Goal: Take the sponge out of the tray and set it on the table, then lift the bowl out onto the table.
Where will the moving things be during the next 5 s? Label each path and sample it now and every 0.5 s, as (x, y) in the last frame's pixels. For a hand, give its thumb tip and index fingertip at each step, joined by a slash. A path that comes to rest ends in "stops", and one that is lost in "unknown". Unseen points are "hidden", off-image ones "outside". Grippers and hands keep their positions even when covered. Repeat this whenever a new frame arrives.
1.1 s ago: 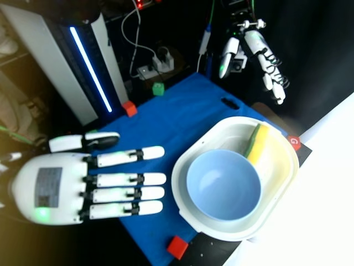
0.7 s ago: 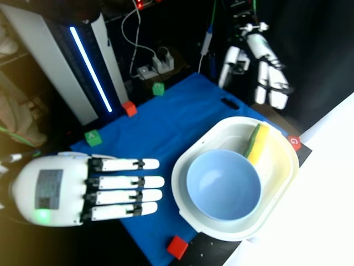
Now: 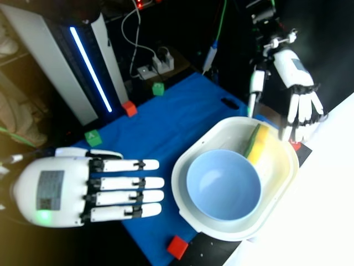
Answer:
yellow and green sponge: (257, 144) (256, 143) (253, 140) (242, 123) (214, 101) (192, 94) (190, 104) (188, 104) (181, 101) (178, 100) (178, 100)
white perforated tray: (235, 178) (235, 178) (235, 178) (235, 178) (235, 178) (235, 178) (235, 178) (236, 179) (239, 183) stops
left robot hand: (123, 157)/(159, 165) (122, 160)/(157, 164) (123, 160)/(158, 165) (123, 161)/(157, 166) (122, 161)/(155, 167) (123, 161)/(155, 166) (124, 160)/(156, 164) (126, 158)/(160, 163) (132, 153)/(173, 160) (145, 152)/(193, 161) (166, 155)/(221, 165)
right robot hand: (250, 117)/(285, 140) (247, 126)/(271, 148) (249, 130)/(264, 144) (242, 110)/(255, 120) (217, 89)/(222, 100) (195, 83)/(197, 94) (192, 93)/(198, 110) (192, 92)/(210, 117) (206, 88)/(237, 106) (214, 87)/(255, 101) (214, 89)/(264, 100)

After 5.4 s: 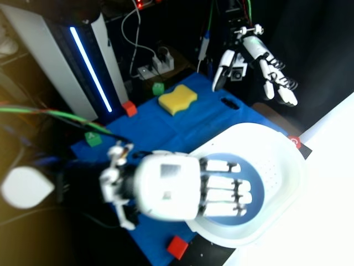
light blue bowl: (227, 189) (227, 189) (229, 198) (226, 192) (219, 175) (212, 158) (179, 132) (157, 122) (155, 129) (155, 125) (155, 121)
white perforated tray: (241, 185) (241, 185) (237, 187) (234, 188) stops
left robot hand: (180, 157)/(240, 168) (189, 165)/(237, 171) (197, 173)/(229, 172) (198, 165)/(224, 158) (194, 146)/(221, 134) (191, 126)/(217, 111) (158, 110)/(181, 99) (138, 105)/(158, 99) (134, 110)/(156, 109) (123, 103)/(156, 108) (113, 95)/(156, 107)
right robot hand: (214, 91)/(270, 99) (213, 93)/(268, 100) (213, 93)/(267, 102) (212, 92)/(266, 102) (212, 91)/(266, 101) (211, 90)/(265, 100) (212, 86)/(266, 95) (213, 84)/(267, 91) (212, 83)/(266, 89) (209, 81)/(263, 87) (205, 79)/(260, 84)

